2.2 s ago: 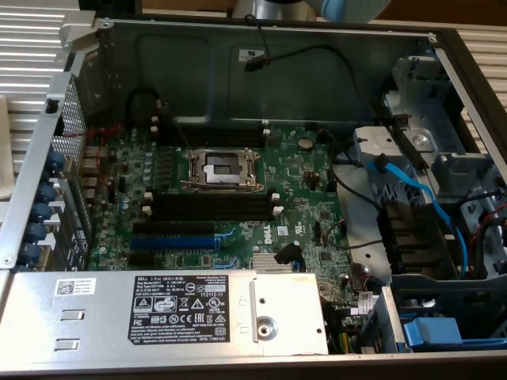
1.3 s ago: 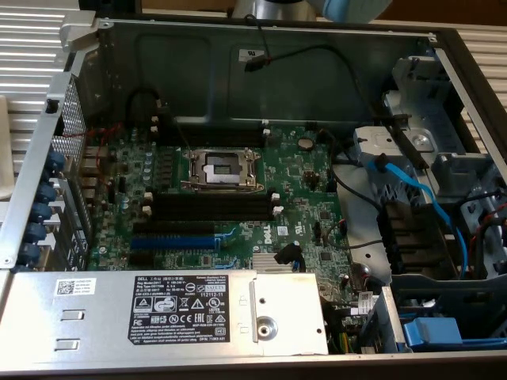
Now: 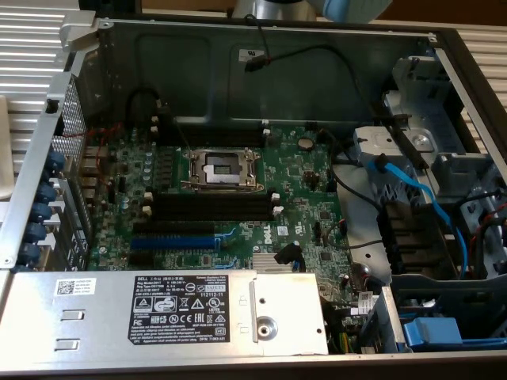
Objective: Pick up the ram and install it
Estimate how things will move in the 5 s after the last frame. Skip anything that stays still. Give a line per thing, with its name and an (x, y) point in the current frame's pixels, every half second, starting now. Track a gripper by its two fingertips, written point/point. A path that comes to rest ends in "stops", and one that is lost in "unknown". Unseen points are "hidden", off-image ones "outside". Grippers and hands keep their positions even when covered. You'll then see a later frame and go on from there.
green RAM stick: hidden hidden hidden (2, 40) (7, 33) (16, 26) (25, 24) (34, 25) (47, 27) (66, 27) (84, 28)
gripper: outside outside outside outside outside outside outside (0, 27)/(0, 28) (25, 28)/(25, 29) (52, 28)/(52, 30) (79, 27)/(79, 29)

